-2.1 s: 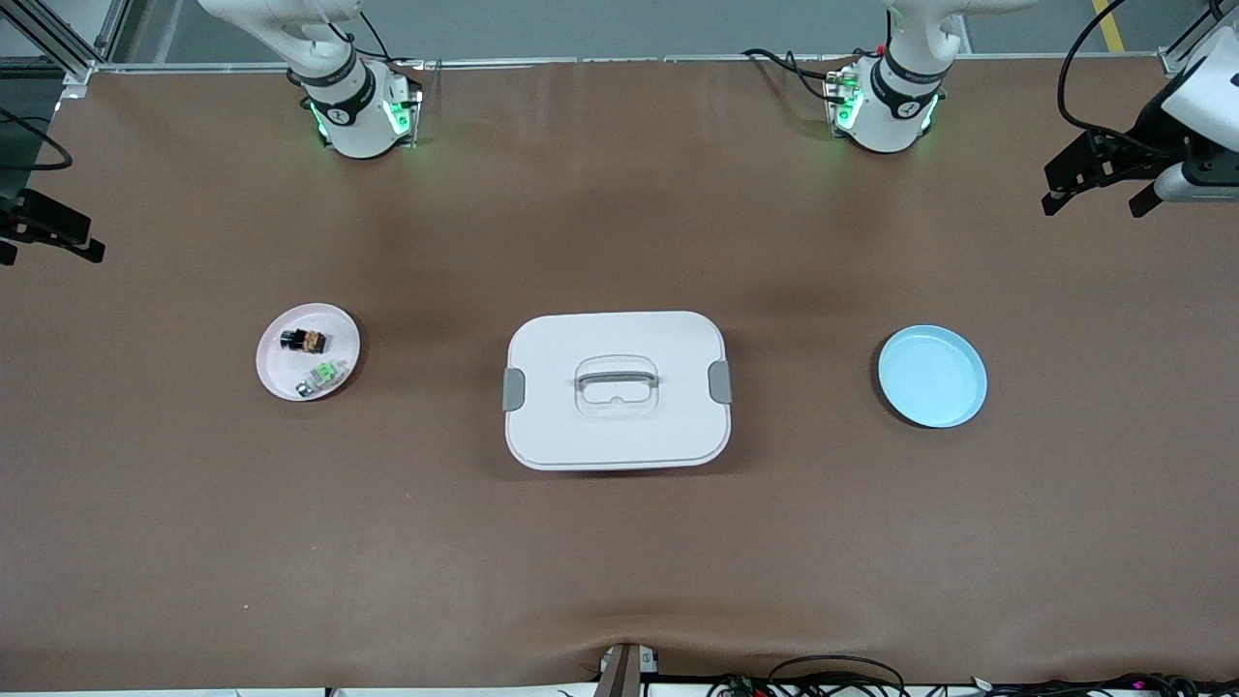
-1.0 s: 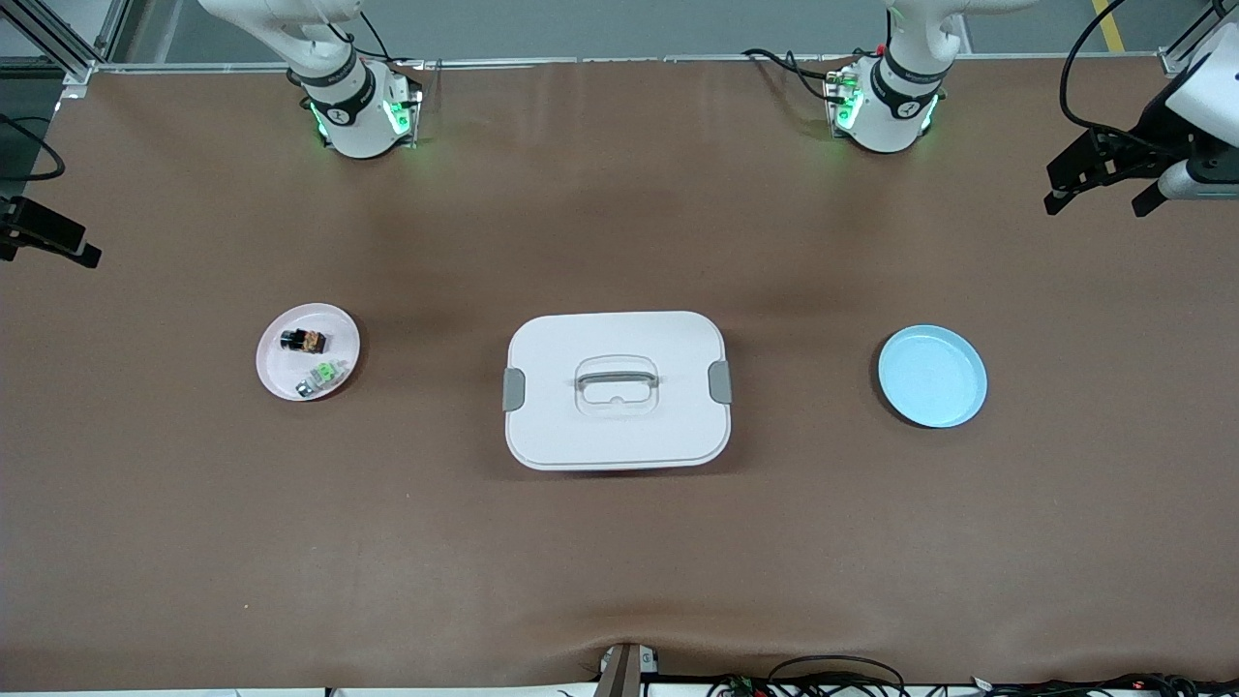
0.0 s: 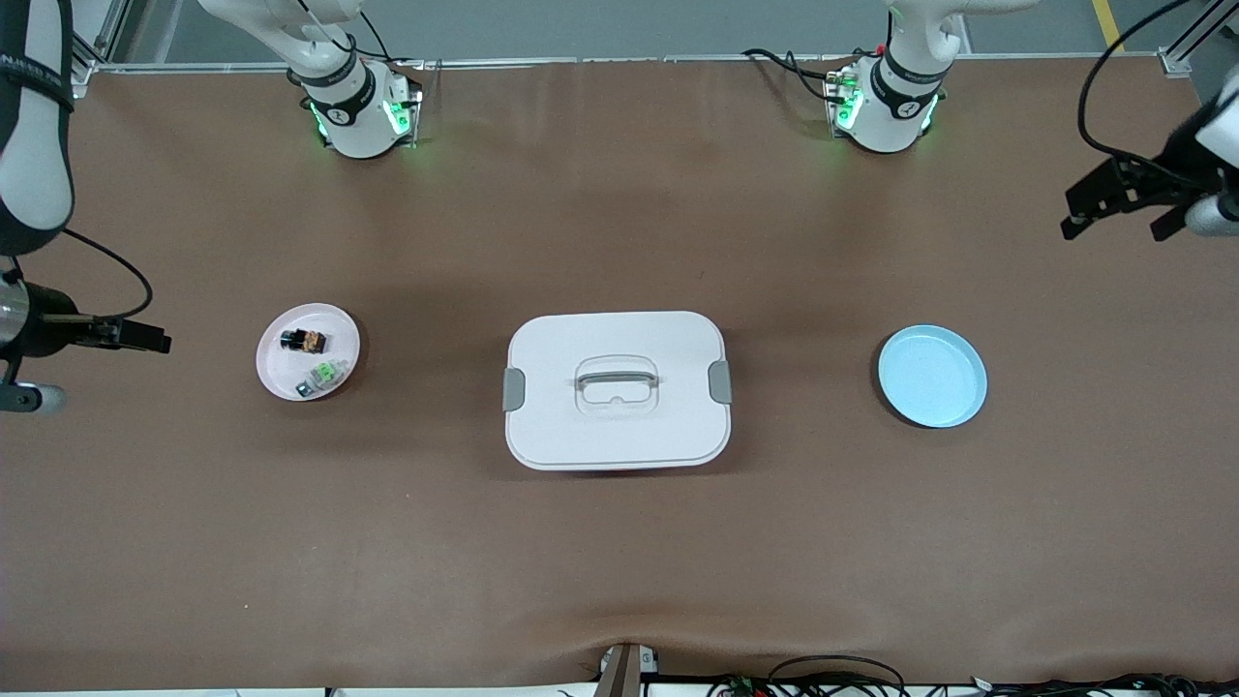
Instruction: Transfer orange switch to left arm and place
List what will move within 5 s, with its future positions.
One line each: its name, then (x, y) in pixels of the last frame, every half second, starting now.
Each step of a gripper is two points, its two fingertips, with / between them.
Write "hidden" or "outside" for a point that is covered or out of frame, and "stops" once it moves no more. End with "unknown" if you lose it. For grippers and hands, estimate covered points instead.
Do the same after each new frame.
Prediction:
orange and black switch: (302, 341) (302, 341) (302, 341) (302, 341) (302, 341) (302, 341) (302, 341) (302, 341) (304, 338) (313, 332) (328, 325)
robot's left gripper: (1068, 235)/(1151, 236) (1065, 254)/(1149, 257) (1065, 258)/(1148, 260) (1050, 267)/(1131, 270) stops
robot's right gripper: (96, 339)/(164, 345) (139, 361)/(200, 368) (188, 349)/(241, 357) (236, 342)/(285, 348) (253, 343)/(301, 347) (264, 343)/(311, 347) (270, 344)/(316, 349) (274, 344)/(319, 348) (282, 344)/(317, 348) (296, 329)/(327, 337) (312, 318)/(338, 336)

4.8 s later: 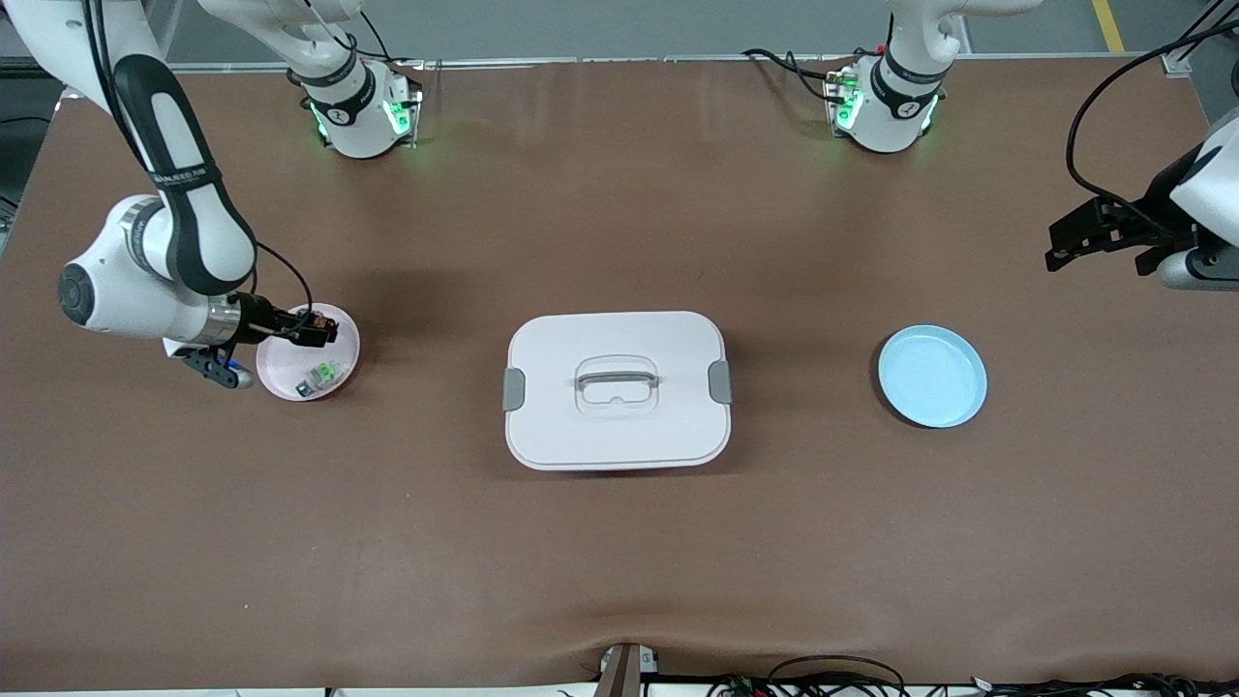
orange and black switch: (317, 329) (341, 319) (426, 306) (493, 296) (568, 285) (607, 283) (627, 279) (645, 275) (653, 280) (659, 282) (665, 284)
robot's left gripper: (1051, 265)/(1134, 268) (1009, 254)/(1085, 258) (928, 193)/(975, 203) (829, 232)/(869, 241) (707, 284)/(752, 283) (637, 260)/(690, 261) (610, 248)/(667, 251) (616, 261)/(671, 263) (623, 268)/(668, 269) (634, 271)/(655, 272) (637, 275)/(658, 275)
robot's right gripper: (305, 322)/(332, 335) (340, 312)/(365, 336) (419, 293)/(441, 328) (488, 274)/(504, 319) (566, 255)/(575, 308) (610, 246)/(615, 302) (632, 249)/(636, 306) (648, 242)/(651, 299) (654, 241)/(658, 299) (664, 244)/(666, 301) (662, 241)/(664, 317)

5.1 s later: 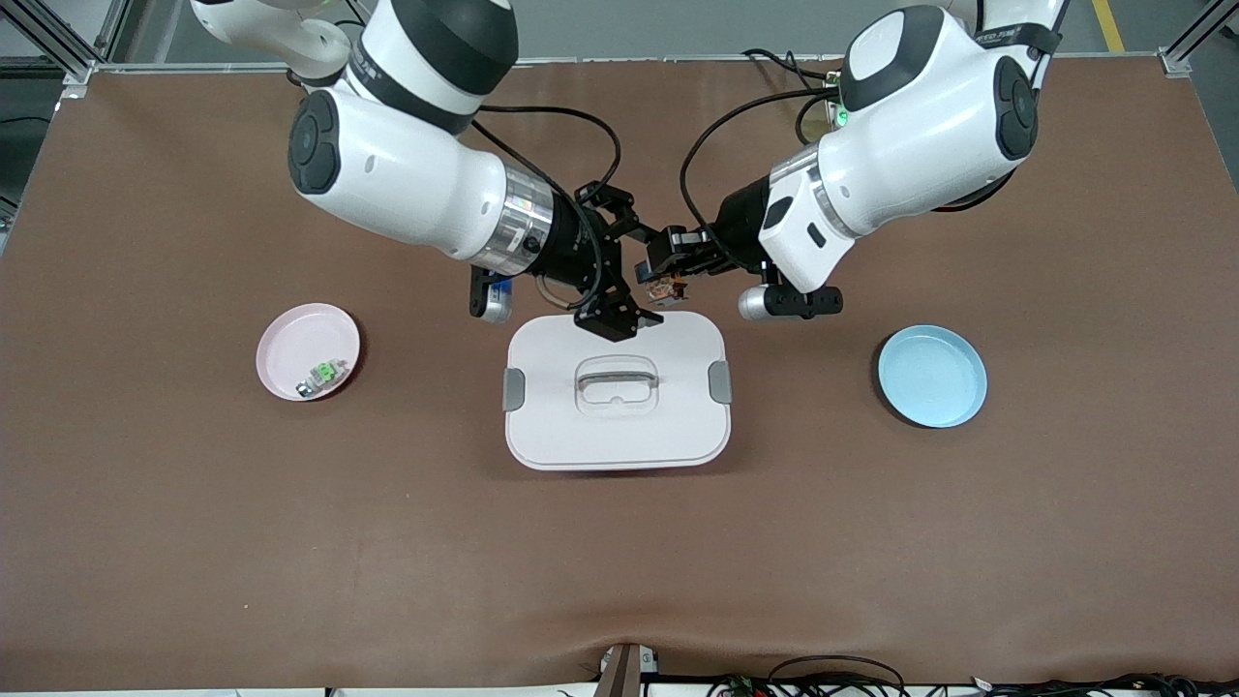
orange and black switch: (666, 285) (709, 267) (822, 215) (942, 220) (1056, 250) (1022, 311) (997, 303) (980, 309) (952, 334) (937, 349) (932, 359)
robot's left gripper: (638, 275)/(659, 276) (682, 254)/(703, 255) (792, 203)/(818, 203) (912, 206)/(941, 201) (1030, 242)/(1055, 230) (1009, 318)/(1023, 298) (991, 320)/(999, 300) (981, 327)/(983, 308) (953, 351)/(953, 332) (933, 363)/(934, 345) (930, 373)/(931, 356)
robot's right gripper: (656, 242)/(659, 319) (540, 262)/(557, 335) (407, 267)/(442, 326) (251, 307)/(311, 328) (109, 347)/(184, 344) (35, 358)/(115, 360) outside/(77, 337) (10, 304)/(93, 306) (10, 299)/(91, 301) (32, 272)/(109, 273) (33, 274)/(113, 275)

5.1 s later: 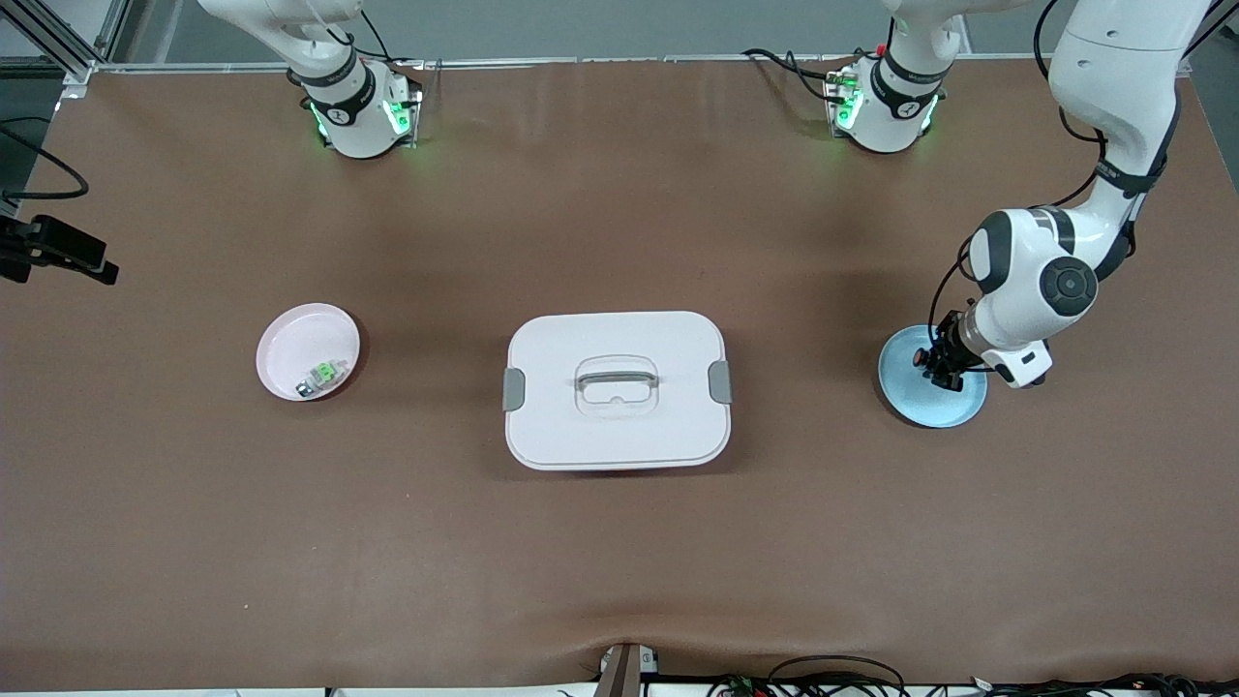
robot's left gripper: (930, 374)/(931, 357) (932, 388)/(934, 356) (945, 400)/(946, 353) (945, 403)/(948, 355) (937, 385)/(967, 348) (920, 368)/(970, 359) (939, 369)/(995, 367) (977, 329)/(1040, 327) (1015, 289)/(1085, 287) (1040, 239)/(1117, 238) (1056, 223)/(1138, 224)
robot's right gripper: (31, 274)/(112, 276) (31, 269)/(114, 273) (26, 263)/(108, 270) (33, 261)/(112, 269) (42, 252)/(119, 259) (50, 255)/(125, 261) stops

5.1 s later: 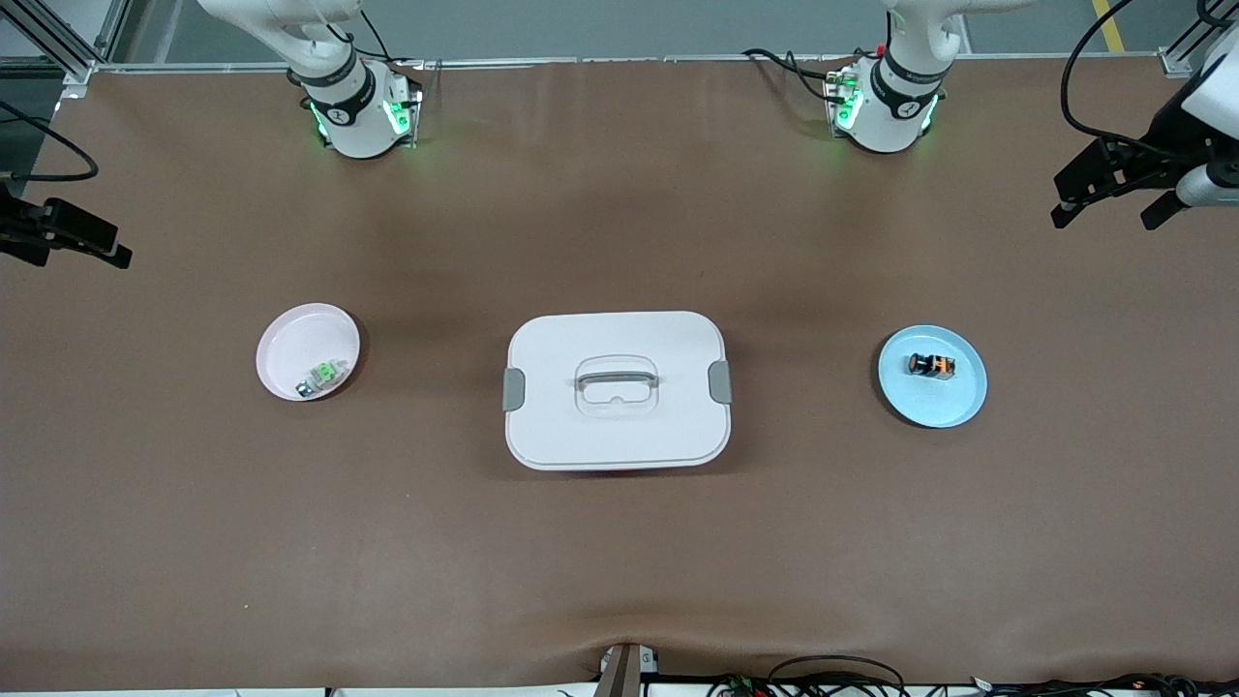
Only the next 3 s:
robot's left gripper: (1057, 223)/(1140, 224) (1067, 231)/(1152, 233) (1035, 259)/(1114, 261) (1035, 272)/(1114, 274) stops

